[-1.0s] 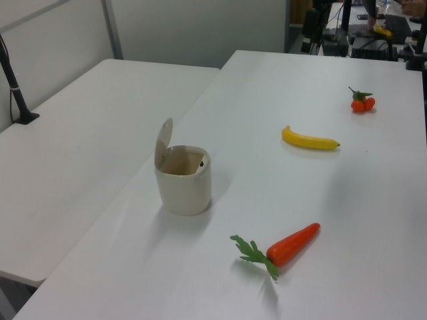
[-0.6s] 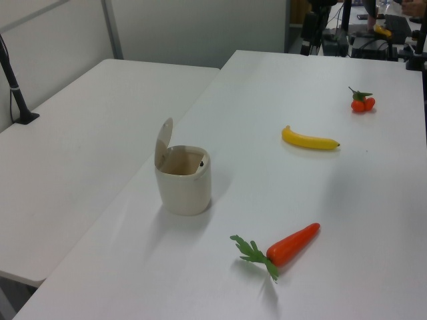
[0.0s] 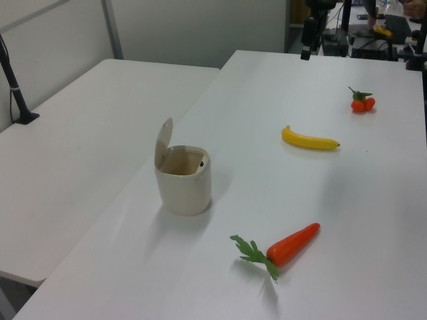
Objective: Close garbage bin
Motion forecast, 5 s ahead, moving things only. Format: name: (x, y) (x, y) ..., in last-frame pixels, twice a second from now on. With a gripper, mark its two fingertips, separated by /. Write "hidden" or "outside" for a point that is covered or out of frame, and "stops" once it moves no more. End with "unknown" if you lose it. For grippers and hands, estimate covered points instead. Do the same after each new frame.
gripper: (312, 50)/(304, 59) (309, 57)/(306, 62) (305, 64)/(305, 64) (303, 66)/(302, 66) (270, 61)/(270, 61) (232, 68)/(232, 68) (203, 75)/(203, 75) (178, 88)/(178, 88) (167, 105)/(167, 105) (165, 115)/(165, 115) (165, 118)/(165, 118)

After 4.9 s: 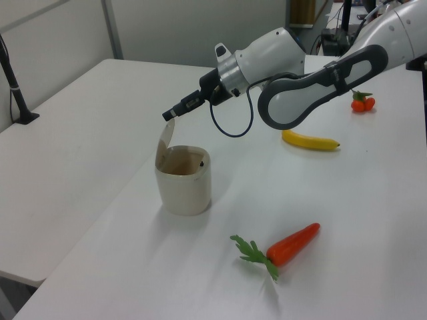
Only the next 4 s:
gripper: (165, 117)/(165, 117) (171, 130)/(171, 130) (174, 134)/(174, 134) (186, 146)/(186, 146) (194, 153)/(194, 153) (195, 155)/(195, 155) (195, 153)/(195, 154) (216, 122)/(215, 123) (256, 97)/(248, 104)

